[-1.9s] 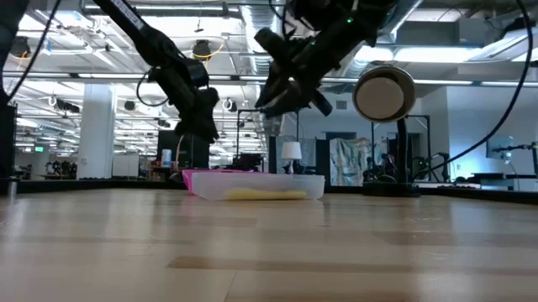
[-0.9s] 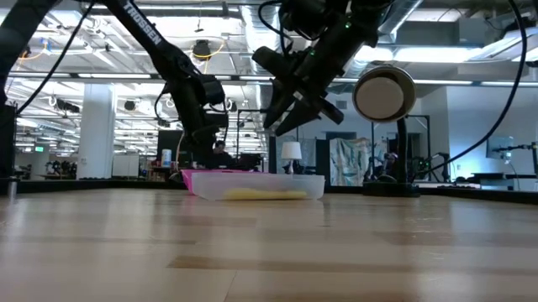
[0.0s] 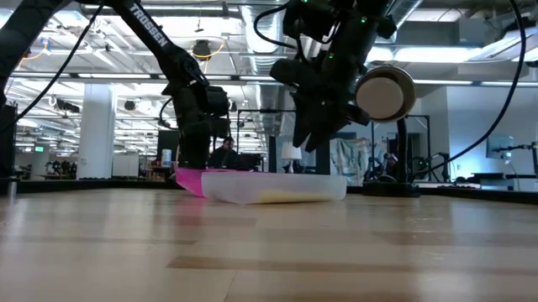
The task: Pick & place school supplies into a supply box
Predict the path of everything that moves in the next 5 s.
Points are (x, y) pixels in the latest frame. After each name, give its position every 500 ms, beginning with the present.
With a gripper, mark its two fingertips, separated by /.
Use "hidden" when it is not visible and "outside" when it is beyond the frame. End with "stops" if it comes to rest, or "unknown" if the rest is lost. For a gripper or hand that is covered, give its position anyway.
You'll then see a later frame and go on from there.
clear supply box with pink lid: (261, 186) (270, 187) (276, 187) (278, 187) (279, 188) (278, 188) (272, 189) (267, 189) stops
robot's left gripper: (202, 176)/(203, 175) (202, 177)/(201, 174) (205, 176)/(201, 174) (204, 176)/(199, 172) (192, 174)/(187, 169) (232, 174)/(230, 174) (217, 175)/(215, 175) (185, 173)/(182, 170) (153, 195)/(150, 192) (146, 192)/(143, 189) (151, 154)/(148, 153)
robot's right gripper: (295, 146)/(305, 150) (316, 134)/(325, 138) (395, 136)/(396, 137) (403, 195)/(409, 194) (399, 212)/(406, 211) (388, 208)/(397, 207) (382, 207)/(390, 206) (378, 207)/(384, 206) (376, 207)/(379, 205) stops

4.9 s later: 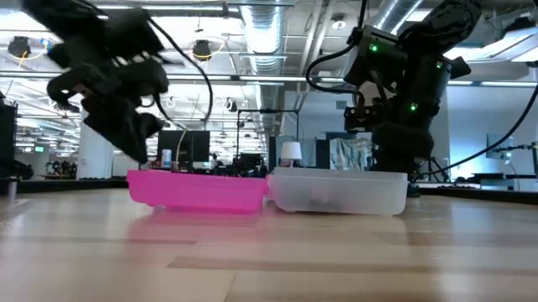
clear supply box with pink lid: (267, 191) (267, 191) (267, 191) (274, 184) (288, 167) (306, 151) (282, 164) (287, 170) (293, 176) (289, 179) (288, 179)
robot's left gripper: (142, 161)/(139, 160) (140, 170)/(137, 169) (149, 202)/(146, 202) (176, 201)/(174, 200) (202, 163)/(201, 162) (248, 110)/(247, 108) (259, 113)/(259, 111) (239, 150)/(238, 148) (236, 152)/(235, 150) stops
robot's right gripper: (378, 209)/(378, 207) (380, 211)/(378, 208) (378, 210)/(377, 209) (379, 211)/(377, 209) (378, 211)/(376, 209) (370, 208)/(368, 207) (344, 194)/(343, 195) (339, 192)/(340, 193) (332, 188)/(334, 190) (338, 190)/(339, 192) (339, 192)/(340, 193)

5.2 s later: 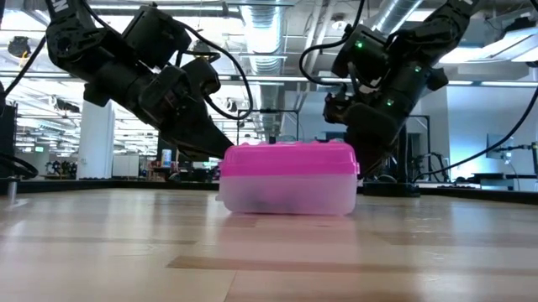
robot's right gripper: (336, 190)/(337, 191) (339, 192)/(341, 193) (348, 196)/(349, 198) (344, 193)/(344, 195) (358, 190)/(361, 191) (319, 125)/(322, 130) (312, 147)/(314, 153) (315, 151)/(316, 156) (317, 153)/(319, 158) (312, 160)/(315, 164) (317, 137)/(319, 143)

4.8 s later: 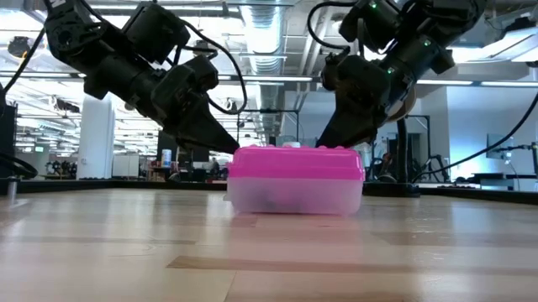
robot's left gripper: (237, 148)/(237, 146) (250, 104)/(250, 101) outside (167, 0)/outside (135, 8)/(133, 4) (141, 37)/(138, 33) (147, 63)/(146, 60) (146, 73)/(145, 70) (144, 69)/(142, 66) stops
robot's right gripper: (316, 151)/(319, 156) (316, 81)/(317, 90) (364, 12)/(363, 23) (380, 22)/(381, 29) (397, 15)/(398, 22) (421, 21)/(421, 30) (454, 3)/(453, 15) (457, 28)/(457, 41) (436, 23)/(431, 33) (429, 48)/(423, 58) (421, 72)/(416, 80)

